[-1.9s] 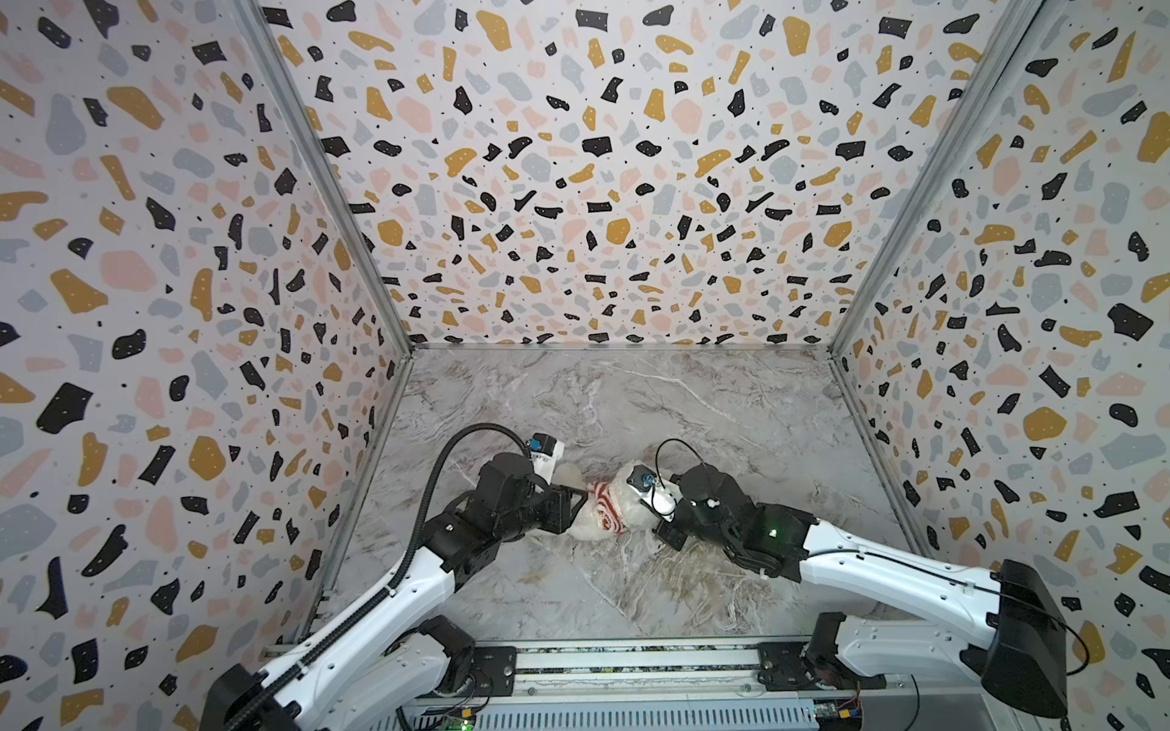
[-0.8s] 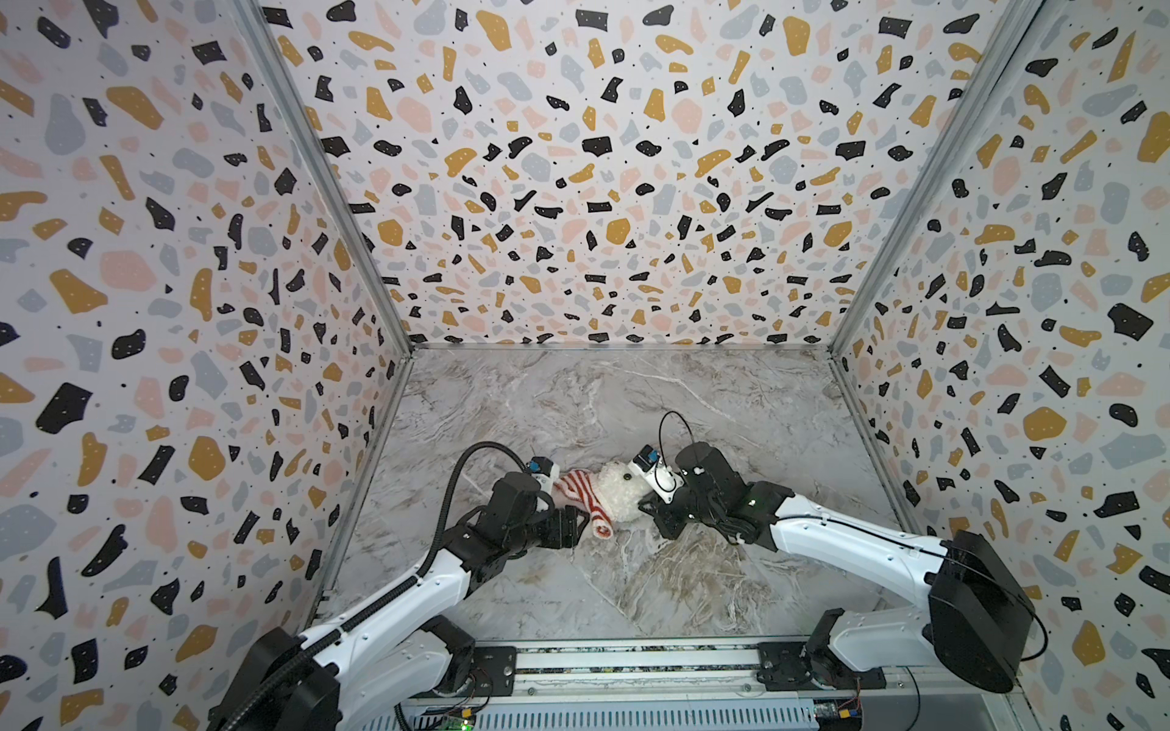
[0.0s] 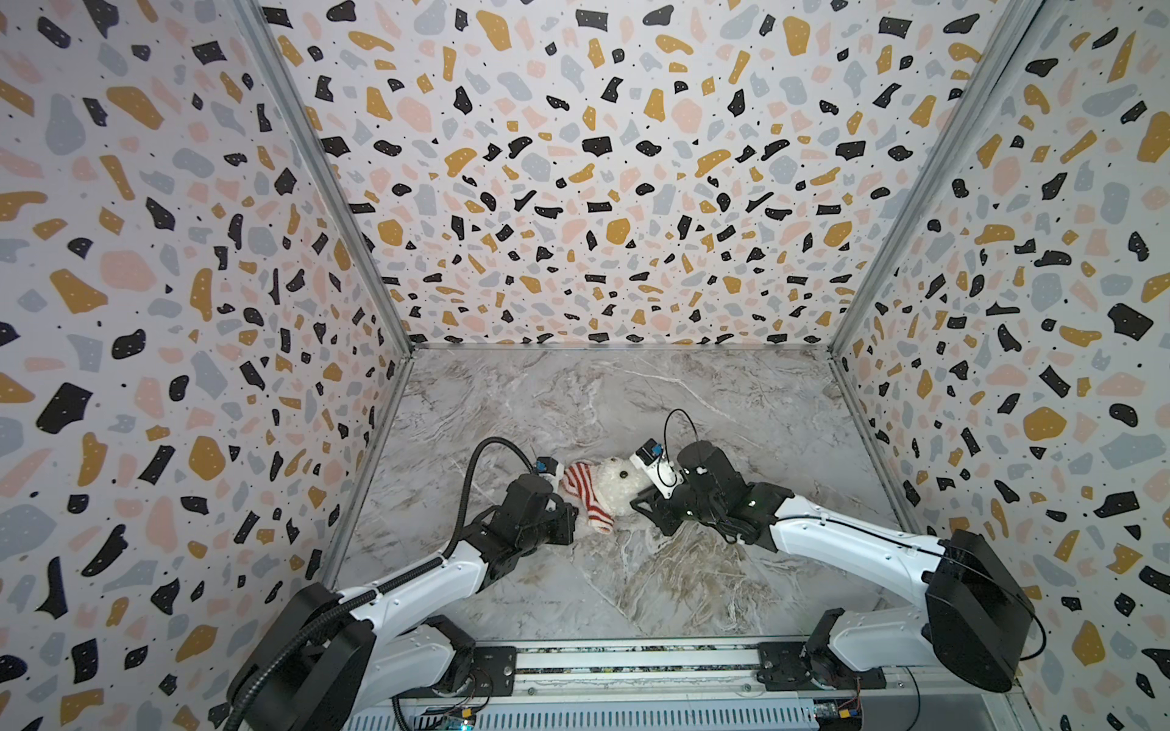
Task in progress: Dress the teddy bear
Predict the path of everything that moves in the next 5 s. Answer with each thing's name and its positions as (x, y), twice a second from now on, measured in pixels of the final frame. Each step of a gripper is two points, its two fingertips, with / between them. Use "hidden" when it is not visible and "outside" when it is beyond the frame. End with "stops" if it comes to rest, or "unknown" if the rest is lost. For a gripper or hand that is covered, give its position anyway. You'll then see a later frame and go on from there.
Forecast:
white teddy bear: (587, 492) (591, 498) (596, 508) (596, 512) (599, 513) (600, 515) (597, 512) stops
red and white striped sweater: (585, 495) (587, 499) (591, 503) (592, 506) (598, 509) (607, 514) (608, 510) (608, 502) stops
robot's left gripper: (572, 512)/(576, 512) (578, 518)/(579, 518) (583, 527)/(584, 527) (586, 529)/(587, 528) (585, 531)/(586, 531) (592, 534)/(593, 535) (598, 530)/(599, 530) (591, 497)/(602, 498) (604, 505)/(614, 505) (605, 500)/(614, 498) (592, 486)/(601, 482)
robot's right gripper: (632, 504)/(638, 499) (624, 541)/(639, 510) (600, 543)/(610, 520) (602, 535)/(606, 526) (612, 518)/(612, 518) (635, 500)/(635, 500) (639, 498)/(639, 498) (633, 496)/(633, 496) stops

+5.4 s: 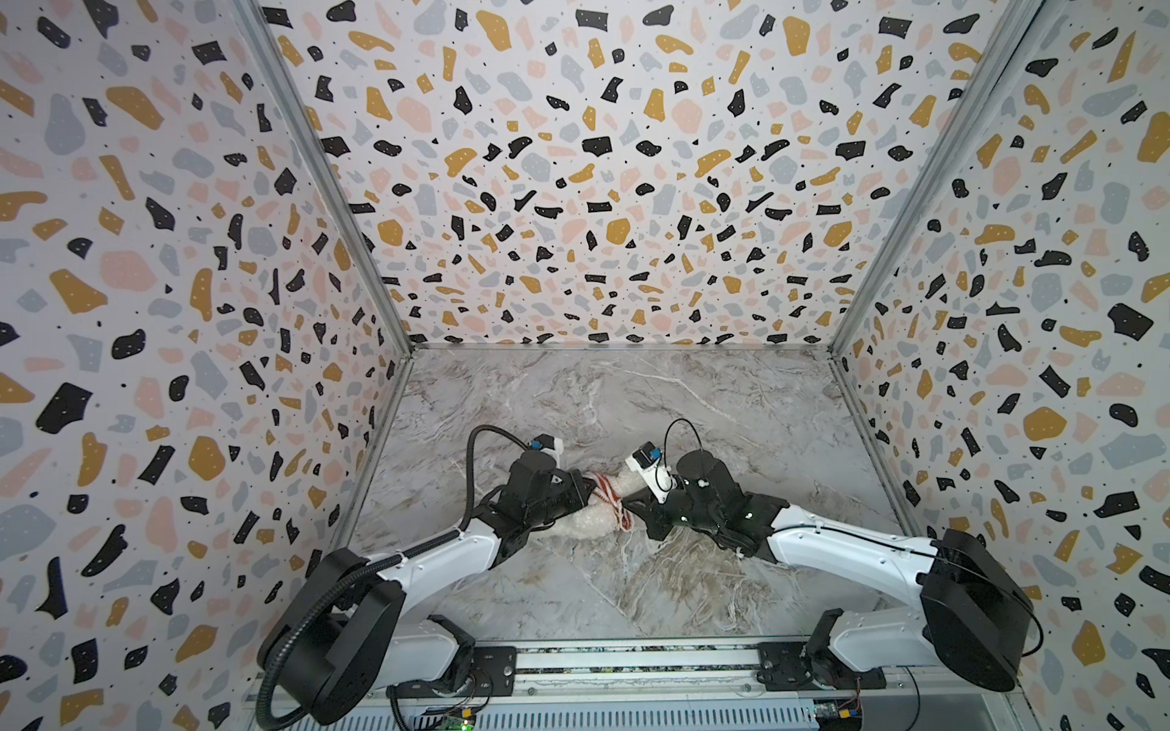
robot's left gripper: (595, 484)/(596, 484) (598, 489)/(598, 489) (599, 492)/(599, 492) (601, 493)/(601, 493) (601, 494)/(601, 494) (599, 486)/(599, 486) (591, 487)/(596, 487) (599, 503)/(606, 502) (602, 515)/(605, 514) (604, 507)/(610, 505) (607, 504)/(607, 504)
robot's right gripper: (623, 503)/(623, 503) (649, 500)/(649, 500) (657, 506)/(671, 496) (664, 513)/(683, 503) (663, 498)/(663, 498) (641, 507)/(641, 507) stops

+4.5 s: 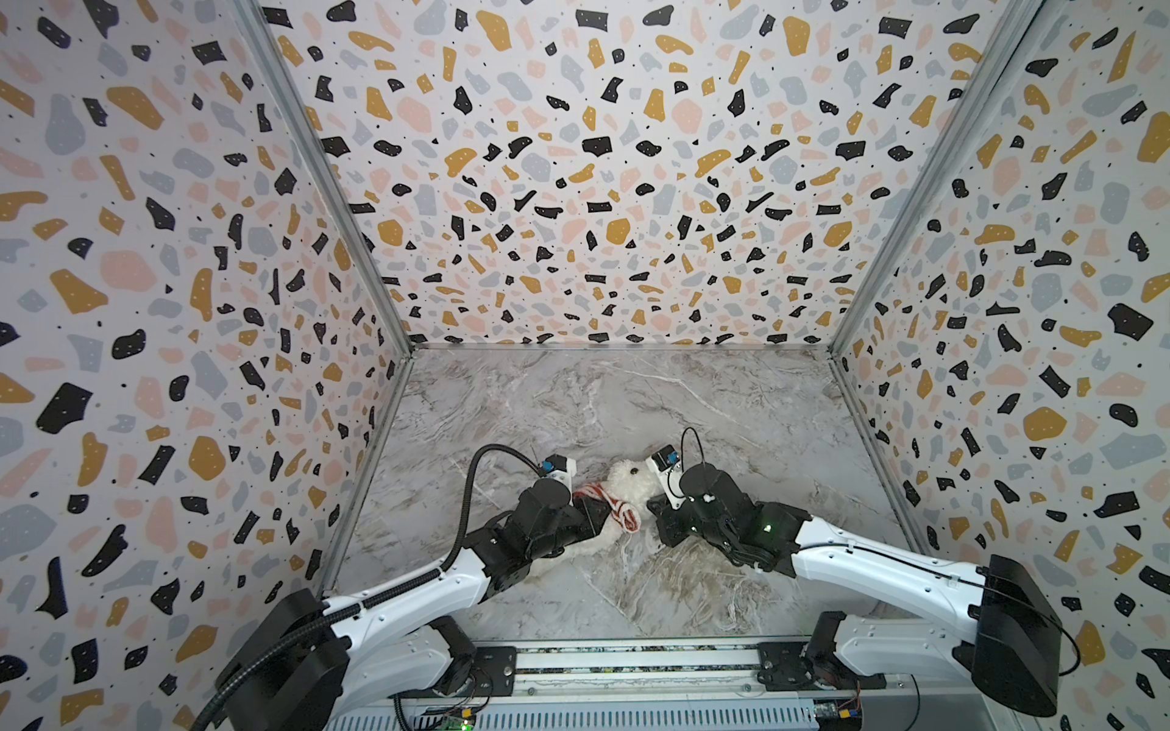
white teddy bear: (596, 506) (597, 506) (604, 509) (614, 521) (620, 532) (629, 532) (629, 532) (629, 528) (620, 499) (603, 533) (588, 520)
red and white striped sweater: (609, 506) (612, 506) (619, 508) (625, 518) (625, 530) (634, 523) (634, 521) (640, 521) (633, 495) (619, 506) (603, 499)
robot's left gripper: (604, 507)/(610, 505) (607, 504)/(607, 504) (612, 496)/(612, 496) (608, 525)/(608, 525) (607, 551)/(607, 551) (593, 531)/(601, 532) (613, 552)/(641, 560) (641, 543)/(654, 546) (624, 515)/(625, 516) (615, 526)/(616, 526) (583, 514)/(584, 514)
robot's right gripper: (648, 504)/(648, 504) (649, 504)/(649, 504) (660, 501)/(660, 501) (668, 493)/(668, 493) (679, 494)/(680, 494) (681, 492)/(682, 492) (681, 492)/(681, 492) (680, 491)/(681, 491) (677, 486)/(683, 484) (656, 499)/(681, 473) (644, 493)/(666, 475)

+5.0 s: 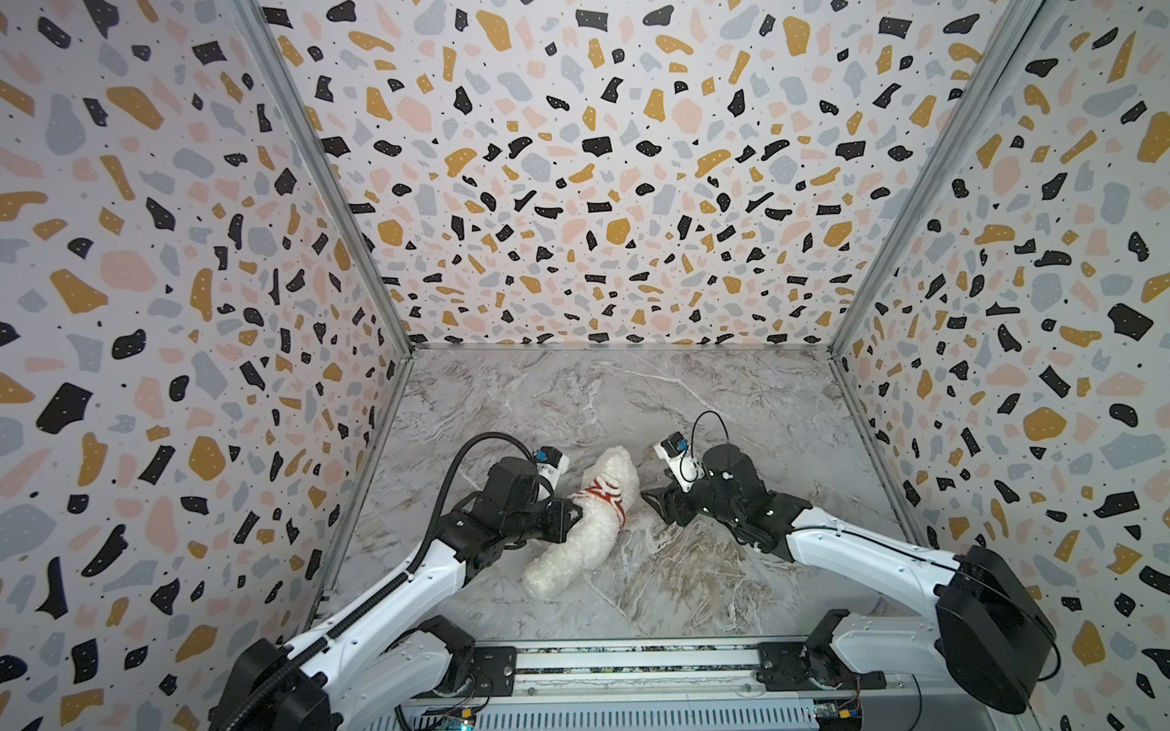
white teddy bear: (587, 519) (572, 517) (572, 517) (577, 516) (590, 517) (604, 505) (609, 499) (610, 499) (616, 497) (625, 492) (625, 495)
red and white striped sweater: (601, 499) (587, 495) (588, 500) (595, 504) (609, 511) (620, 503) stops
robot's left gripper: (581, 512)/(582, 512) (561, 503)/(562, 503) (558, 507)/(559, 507) (557, 502)/(558, 502) (550, 488)/(568, 488) (613, 504)/(620, 504) (618, 504)/(623, 503) (623, 501)/(623, 501) (620, 500)/(620, 500) (577, 496)/(577, 496) (575, 501)/(580, 499)
robot's right gripper: (642, 493)/(664, 475) (615, 466)/(636, 450) (592, 469)/(610, 453) (599, 464)/(599, 464) (633, 471)/(633, 470) (641, 459)/(641, 459) (644, 460)/(644, 459) (645, 460)/(645, 460) (656, 461)/(656, 461) (679, 458)/(679, 458) (678, 458)/(679, 458)

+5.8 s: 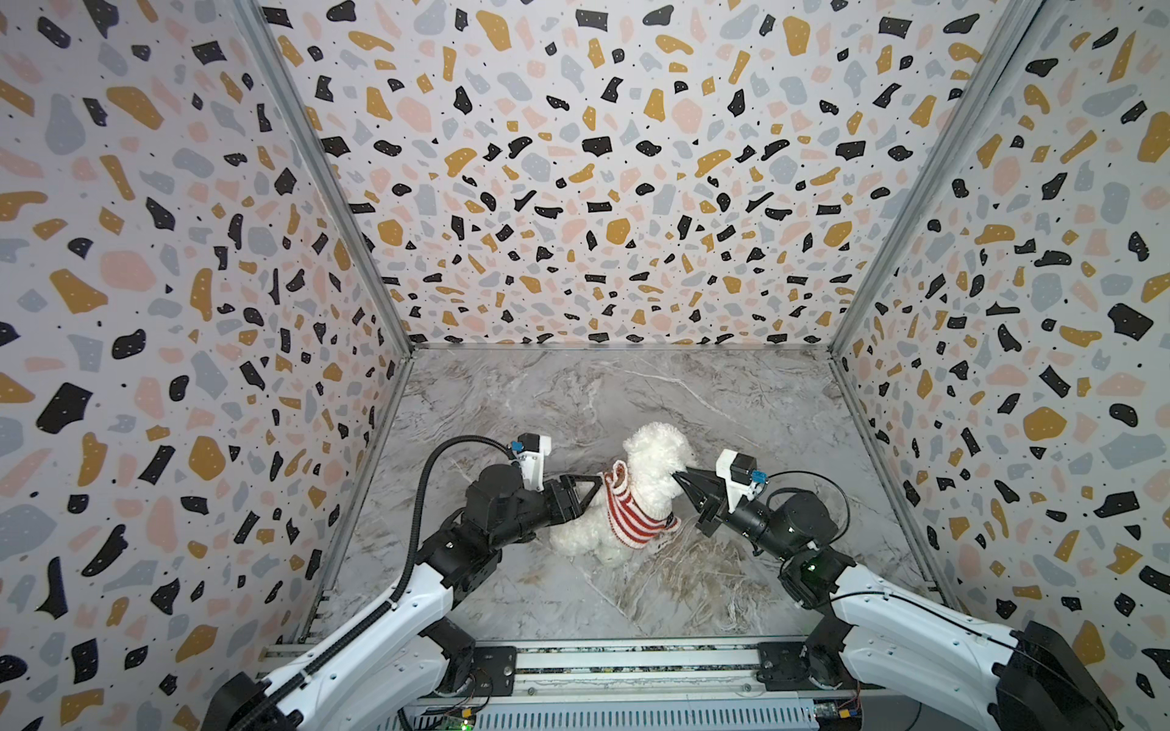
white teddy bear: (625, 499) (625, 499) (629, 473) (624, 507) stops
red and white striped sweater: (633, 508) (634, 508) (622, 477) (618, 511) stops
robot's left gripper: (584, 487)/(602, 482) (602, 477)/(603, 477) (610, 453)/(611, 453) (603, 503)/(604, 504) (602, 504)/(603, 504) (575, 498)/(586, 498) (601, 502)/(610, 502) (600, 517)/(605, 516) stops
robot's right gripper: (673, 469)/(673, 468) (673, 469)/(673, 468) (670, 486)/(689, 463) (659, 511)/(683, 487) (654, 528)/(665, 511) stops

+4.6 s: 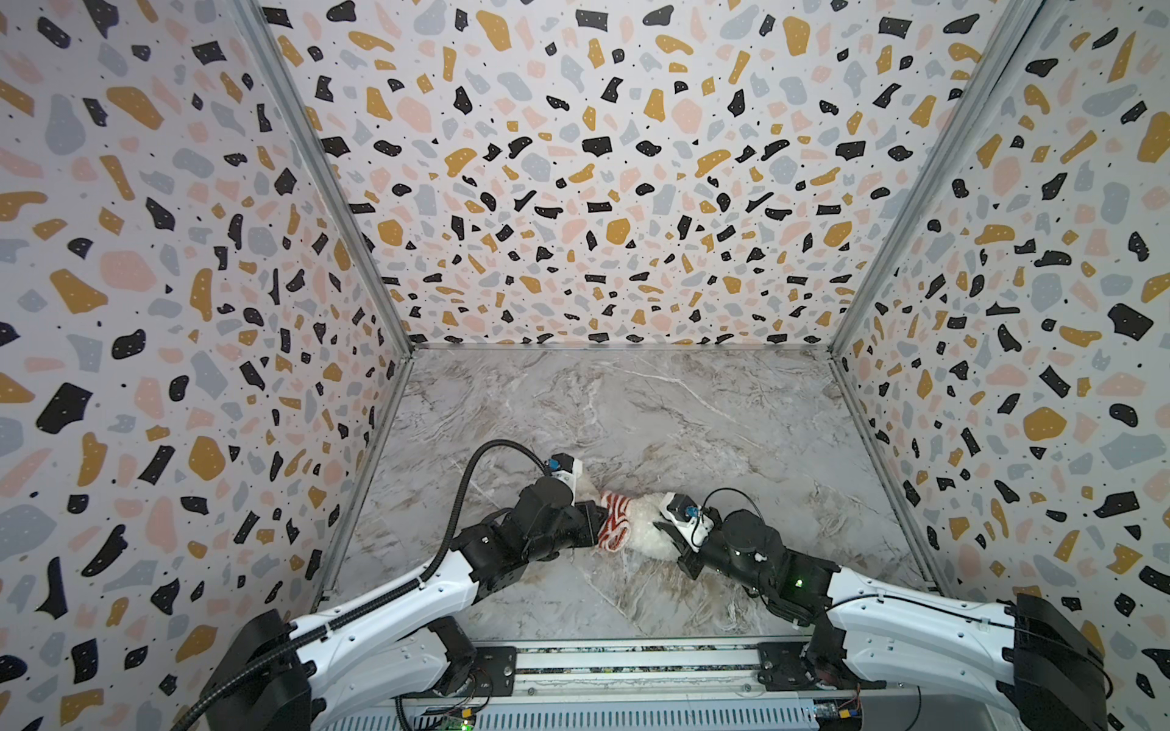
red and white striped sweater: (611, 521) (612, 515) (601, 510) (599, 508) (615, 504) (609, 503) (607, 503) (607, 503) (596, 501) (590, 502) (587, 504)
robot's left gripper: (607, 514)/(608, 514) (597, 507)/(597, 507) (566, 499)/(566, 499) (550, 496)/(550, 496) (536, 496)/(536, 496) (557, 504)/(569, 502) (576, 516)/(587, 515) (585, 517)/(590, 517) (574, 508)/(574, 508) (547, 500)/(547, 500) (555, 502)/(555, 502)
robot's right gripper: (655, 522)/(657, 519) (663, 516)/(665, 514) (672, 512)/(674, 510) (674, 512)/(676, 510) (678, 510)/(680, 508) (666, 513)/(668, 510) stops

